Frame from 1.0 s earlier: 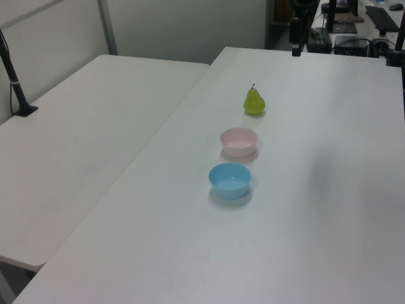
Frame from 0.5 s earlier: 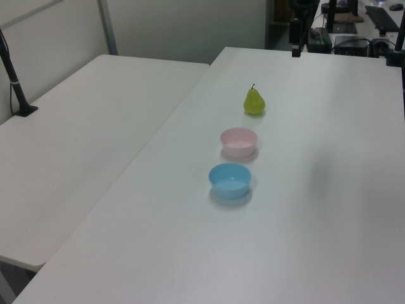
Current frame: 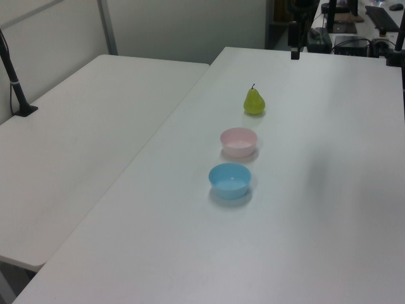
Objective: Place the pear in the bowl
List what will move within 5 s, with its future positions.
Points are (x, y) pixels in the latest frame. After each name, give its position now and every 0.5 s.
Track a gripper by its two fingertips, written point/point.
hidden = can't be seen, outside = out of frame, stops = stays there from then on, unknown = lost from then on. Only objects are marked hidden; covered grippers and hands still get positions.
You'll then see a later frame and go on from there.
green pear: (254, 103) (254, 103) (254, 103) (254, 103) (254, 103) (254, 102) (254, 99) (251, 98) (240, 123) (239, 136) (242, 137)
gripper: (303, 47)/(295, 59) (291, 53)/(282, 65) (277, 63)/(268, 75) (268, 83)/(259, 95) (261, 93)/(251, 105) (255, 98)/(248, 106) (255, 93)/(249, 101) (250, 91)/(244, 99) (238, 119)/(231, 128) (237, 131)/(230, 142) (239, 116)/(229, 131)

